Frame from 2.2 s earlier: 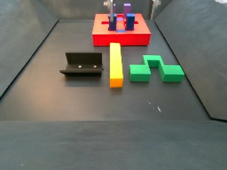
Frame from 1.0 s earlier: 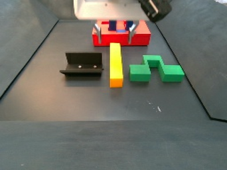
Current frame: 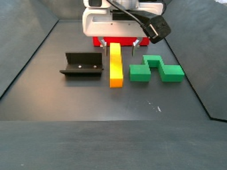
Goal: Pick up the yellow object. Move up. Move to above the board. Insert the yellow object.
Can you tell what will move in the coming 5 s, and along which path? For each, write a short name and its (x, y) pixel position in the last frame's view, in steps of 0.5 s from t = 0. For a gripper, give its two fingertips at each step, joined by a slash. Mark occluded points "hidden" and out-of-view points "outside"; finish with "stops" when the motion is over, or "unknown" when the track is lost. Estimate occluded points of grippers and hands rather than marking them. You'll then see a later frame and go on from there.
yellow bar: (116, 64) (116, 64) (116, 64) (116, 64) (116, 64) (116, 64) (118, 64) (120, 64) (121, 63) (121, 64) (121, 58)
gripper: (106, 54)/(131, 55) (107, 56)/(132, 56) (109, 57)/(132, 57) (110, 60)/(133, 60) (107, 61)/(131, 61) (106, 62)/(130, 62) (108, 64)/(131, 64) (115, 63)/(125, 63) (114, 63)/(125, 62) (114, 63)/(125, 63) (114, 61)/(125, 60)

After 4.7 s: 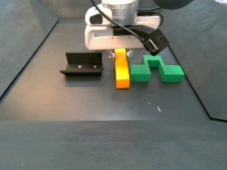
yellow bar: (122, 65) (121, 54) (124, 23) hidden hidden hidden hidden hidden hidden hidden (122, 2)
gripper: (115, 64)/(125, 64) (114, 54)/(126, 53) (114, 16)/(129, 16) outside outside outside outside outside outside outside (117, 3)/(125, 3)

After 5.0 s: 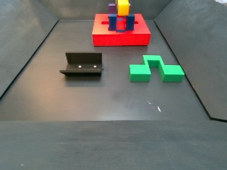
yellow bar: (122, 2) (122, 5) (122, 6) (122, 6) (123, 6) (120, 6) (120, 7) (120, 12) (120, 16) (120, 19) (120, 19)
gripper: (117, 3)/(125, 3) (116, 6)/(125, 5) (116, 6)/(125, 6) (116, 7)/(125, 6) (117, 7)/(126, 7) (114, 7)/(122, 7) (114, 8)/(122, 7) (114, 12)/(122, 11) (114, 16)/(123, 16) (115, 19)/(123, 19) (115, 20)/(123, 20)

